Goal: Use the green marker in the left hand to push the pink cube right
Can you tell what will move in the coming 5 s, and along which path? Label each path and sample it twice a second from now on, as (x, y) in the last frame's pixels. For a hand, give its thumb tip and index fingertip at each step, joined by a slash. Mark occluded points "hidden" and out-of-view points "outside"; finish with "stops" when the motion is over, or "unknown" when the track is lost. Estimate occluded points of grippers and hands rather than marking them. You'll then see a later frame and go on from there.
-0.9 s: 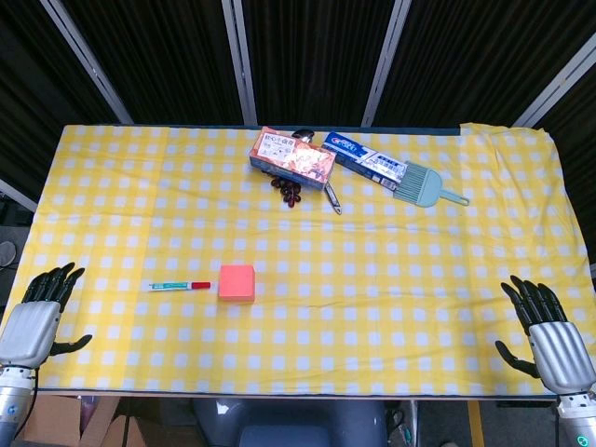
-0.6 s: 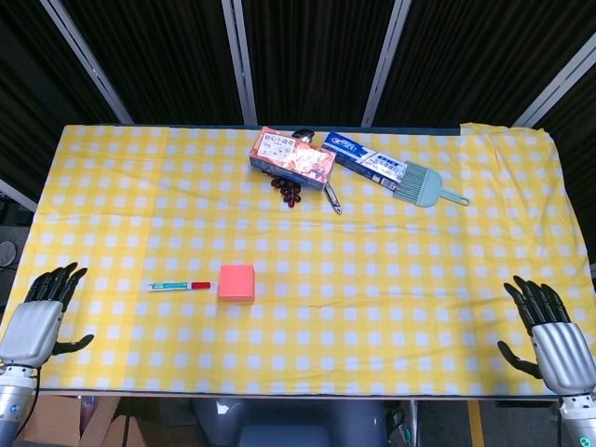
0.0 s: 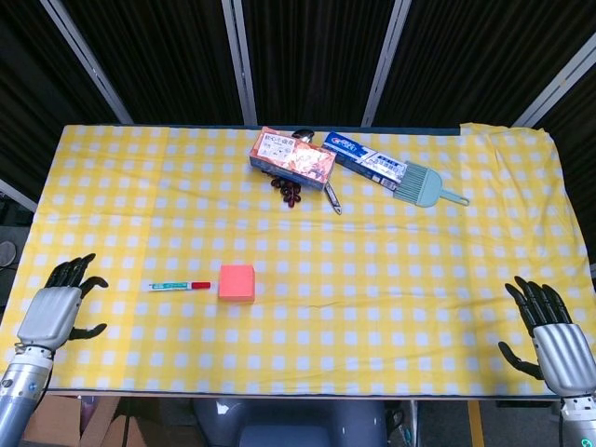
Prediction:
green marker with red cap: (180, 286) (180, 286) (180, 286) (179, 286) (179, 285) (184, 281) (199, 283) (221, 285) (239, 285) (254, 285) (257, 285)
pink cube: (237, 284) (237, 284) (237, 284) (237, 284) (237, 284) (237, 284) (246, 286) (267, 291) (285, 294) (300, 298) (304, 299)
left robot hand: (105, 325)/(106, 286) (143, 292)/(143, 272) (166, 293)/(166, 277) (169, 292)/(168, 281) (170, 289)/(170, 281) (176, 286)/(176, 277) (193, 287)/(193, 279) (213, 289)/(214, 281) (230, 288)/(231, 280) (244, 288)/(246, 280) (246, 288)/(248, 279)

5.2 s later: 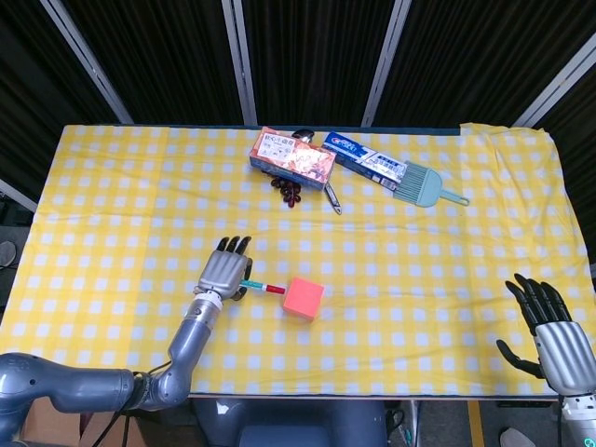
green marker with red cap: (254, 285) (271, 291) (290, 295) (312, 298) (324, 299) (326, 298) (334, 300) (338, 299) (303, 288) (247, 278) (217, 277)
pink cube: (303, 299) (317, 303) (336, 307) (357, 312) (369, 316) (372, 316) (379, 319) (390, 325) stops
left robot hand: (244, 288)/(246, 279) (260, 293)/(263, 285) (279, 296)/(282, 288) (300, 299)/(303, 291) (313, 300)/(315, 293) (315, 299)/(318, 291) (323, 300)/(326, 292) (326, 299)/(330, 292) (292, 289)/(296, 281) (236, 280)/(240, 272) (197, 285)/(202, 257)
right robot hand: (497, 340)/(507, 281) (499, 340)/(508, 281) (500, 340)/(509, 281) (502, 340)/(513, 281) (505, 340)/(517, 280) (505, 340)/(517, 280) (506, 340)/(518, 280) (509, 340)/(522, 280) (511, 340)/(525, 280) (507, 339)/(520, 280) (502, 339)/(513, 280)

